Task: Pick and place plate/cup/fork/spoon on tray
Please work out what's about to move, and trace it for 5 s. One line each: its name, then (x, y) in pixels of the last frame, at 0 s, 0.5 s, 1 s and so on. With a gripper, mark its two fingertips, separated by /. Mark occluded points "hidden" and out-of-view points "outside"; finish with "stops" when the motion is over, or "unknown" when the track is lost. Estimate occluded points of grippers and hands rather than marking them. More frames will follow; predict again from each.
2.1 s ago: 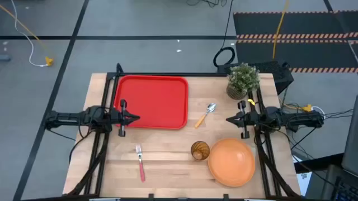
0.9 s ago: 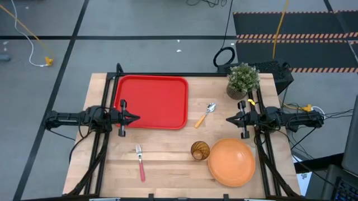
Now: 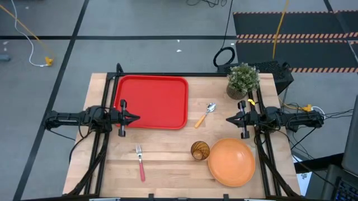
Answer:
robot's left gripper: (140, 118)/(140, 119) (140, 118)/(140, 119) (140, 118)/(140, 119) (140, 118)/(140, 119) (140, 118)/(140, 119) (140, 118)/(140, 119) (140, 117)/(140, 117) (134, 106)/(134, 107) (131, 90)/(131, 90) (152, 97)/(152, 97) (160, 126)/(160, 126)
robot's right gripper: (227, 119)/(227, 119) (228, 115)/(228, 115) (233, 99)/(233, 99) (229, 77)/(229, 77) (220, 73)/(220, 73) (205, 92)/(205, 92) (201, 110)/(201, 110) (198, 119)/(198, 119) (199, 123)/(199, 123) (198, 127)/(198, 127) (207, 141)/(207, 140)

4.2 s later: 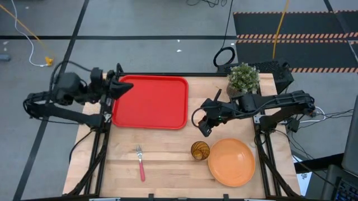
amber translucent cup: (200, 151) (200, 151) (200, 151) (200, 151) (200, 151) (200, 146) (194, 137) (185, 128) (182, 132) (177, 140) (164, 126)
robot's left gripper: (137, 86)/(137, 86) (159, 107)/(159, 107) (164, 135)/(164, 135) (174, 140)/(174, 140) (175, 136)/(175, 136) (176, 133)/(176, 133) (176, 120)/(176, 121) (173, 101)/(173, 108) (176, 108)/(175, 115) (178, 105)/(175, 111) (172, 98)/(172, 102)
robot's right gripper: (199, 123)/(199, 123) (200, 133)/(200, 133) (211, 146)/(209, 143) (214, 156)/(208, 148) (212, 156)/(206, 151) (207, 150)/(206, 149) (200, 144)/(200, 143) (192, 132)/(192, 132) (194, 126)/(194, 126) (188, 132)/(188, 132) (174, 121)/(174, 121)

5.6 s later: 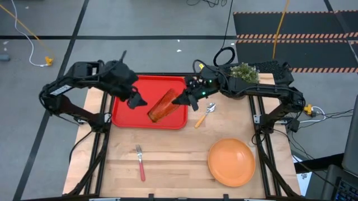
amber translucent cup: (164, 106) (167, 104) (169, 102) (167, 99) (163, 91) (159, 84) (161, 79) (166, 76) (171, 73) (175, 74) (180, 75)
robot's left gripper: (141, 99)/(147, 104) (152, 105)/(159, 114) (154, 108)/(160, 118) (162, 111)/(166, 121) (162, 112)/(165, 120) (160, 101)/(162, 109) (161, 76)/(162, 85) (173, 79)/(173, 91) (178, 81)/(178, 93) (185, 83)/(186, 95) (184, 84)/(186, 96)
robot's right gripper: (172, 102)/(172, 102) (175, 97)/(175, 97) (176, 96)/(176, 96) (175, 94)/(175, 94) (175, 94)/(175, 93) (180, 69)/(177, 67) (186, 74)/(184, 65) (178, 83)/(175, 71) (176, 86)/(175, 72) (171, 89)/(169, 75) (171, 88)/(169, 76)

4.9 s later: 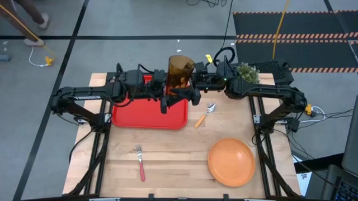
amber translucent cup: (179, 75) (182, 73) (184, 73) (181, 80) (179, 85) (181, 87) (181, 87) (181, 88) (181, 89) (179, 88) (176, 87)
robot's left gripper: (184, 83)/(186, 96) (175, 82)/(178, 96) (146, 80)/(148, 82) (149, 83)/(149, 80) (165, 85)/(169, 84) (170, 85)/(175, 84) (172, 83)/(172, 83) (171, 85)/(172, 85) (171, 85)/(171, 85) (168, 86)/(169, 86) (165, 84)/(165, 84)
robot's right gripper: (171, 88)/(169, 76) (175, 82)/(173, 70) (176, 84)/(176, 71) (174, 97)/(176, 82) (178, 98)/(180, 83) (180, 97)/(183, 82) (181, 97)/(184, 82) (181, 98)/(184, 82) (180, 102)/(183, 85) (181, 98)/(185, 82) (184, 98)/(189, 82)

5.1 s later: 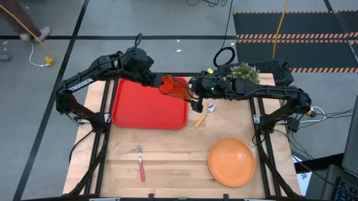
amber translucent cup: (175, 88) (163, 83) (152, 82) (141, 81) (130, 80) (131, 74) (131, 73) (131, 74) (133, 78) (141, 81) (148, 84)
robot's left gripper: (162, 83)/(163, 83) (150, 78)/(150, 78) (133, 77)/(133, 77) (123, 77)/(124, 78) (122, 76)/(122, 76) (123, 73)/(123, 73) (123, 70)/(123, 70) (122, 73)/(123, 73) (125, 76)/(125, 76) (138, 81)/(138, 81) (139, 82)/(139, 82)
robot's right gripper: (185, 98)/(190, 83) (188, 97)/(194, 82) (188, 99)/(194, 85) (188, 100)/(194, 86) (188, 100)/(194, 86) (188, 100)/(195, 86) (188, 103)/(194, 89) (197, 110)/(202, 96) (208, 104)/(211, 89) (191, 108)/(193, 95) (176, 110)/(177, 104)

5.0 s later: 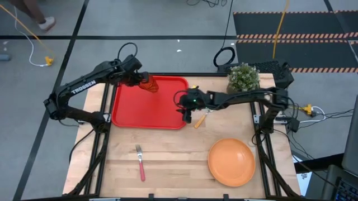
amber translucent cup: (148, 84) (149, 85) (150, 86) (151, 87) (145, 88) (142, 85) (139, 83) (135, 80) (133, 80) (133, 80) (135, 80)
red tray: (150, 102) (150, 102) (150, 102) (150, 102) (154, 101) (157, 102) (159, 102) stops
robot's left gripper: (139, 82)/(139, 82) (140, 84)/(140, 84) (141, 85)/(141, 85) (141, 85)/(141, 85) (136, 86)/(136, 86) (130, 84)/(131, 84) (130, 80)/(130, 80) (128, 79)/(128, 79) (123, 76)/(126, 75) (125, 73)/(127, 73) (128, 73)/(128, 73)
robot's right gripper: (176, 110)/(177, 104) (181, 108)/(181, 107) (186, 107)/(186, 107) (183, 111)/(183, 111) (188, 109)/(188, 109) (191, 109)/(191, 109) (196, 99)/(196, 99) (202, 103)/(202, 103) stops

